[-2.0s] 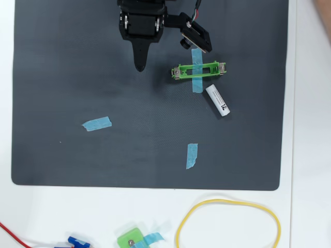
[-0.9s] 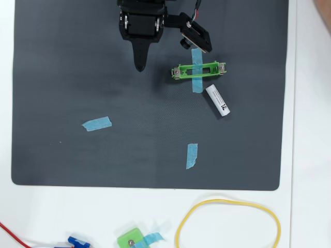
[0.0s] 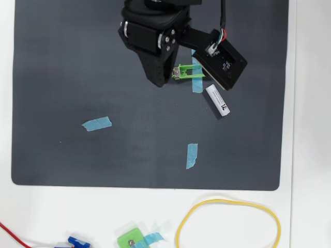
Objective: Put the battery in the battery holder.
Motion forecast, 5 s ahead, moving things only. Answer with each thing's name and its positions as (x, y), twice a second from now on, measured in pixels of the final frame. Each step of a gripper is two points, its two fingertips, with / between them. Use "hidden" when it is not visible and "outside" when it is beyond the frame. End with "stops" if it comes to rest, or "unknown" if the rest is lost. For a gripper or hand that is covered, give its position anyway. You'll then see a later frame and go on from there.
white cylindrical battery: (218, 100) (218, 100) (218, 100) (218, 100) (218, 100) (216, 101) (213, 102) hidden hidden (223, 86) (213, 89)
black robot gripper: (160, 86)/(160, 83) (199, 97)/(202, 90) (221, 110)/(228, 98) (217, 118)/(225, 100) (212, 117)/(222, 99) (212, 117)/(222, 99) (210, 117)/(219, 99) (210, 118)/(219, 100) (211, 110)/(218, 98) (226, 100)/(227, 87) (223, 99)/(221, 85)

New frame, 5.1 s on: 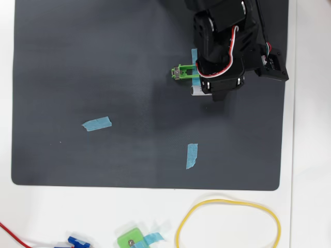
white cylindrical battery: (208, 90) (206, 84) (200, 72) (201, 66) (203, 64) (204, 63) (205, 63) (206, 62) (206, 64) (206, 65) (205, 66)
black robot gripper: (218, 100)/(217, 86) (217, 94)/(215, 79) (211, 83)/(209, 68) (212, 77)/(210, 62) (214, 76)/(212, 61) (215, 75)/(213, 60) (216, 74)/(214, 60) (216, 74)/(215, 59) (216, 76)/(215, 61) (216, 77)/(215, 62) (215, 78)/(214, 63)

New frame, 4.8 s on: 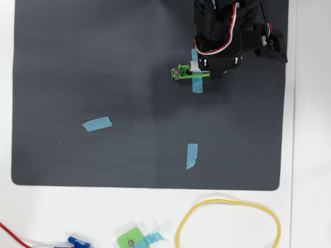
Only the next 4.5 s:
white cylindrical battery: (205, 66) (204, 67) (202, 67) (200, 66) (201, 67) (200, 69) hidden hidden (199, 70) (199, 70)
black robot gripper: (216, 78)/(215, 63) (214, 79)/(213, 64) (212, 79)/(211, 64) (210, 79)/(210, 64) (211, 80)/(211, 64) (206, 87)/(208, 65) (198, 91)/(200, 67) (196, 77)/(197, 68) (190, 65)/(191, 60) (151, 71)/(151, 67)

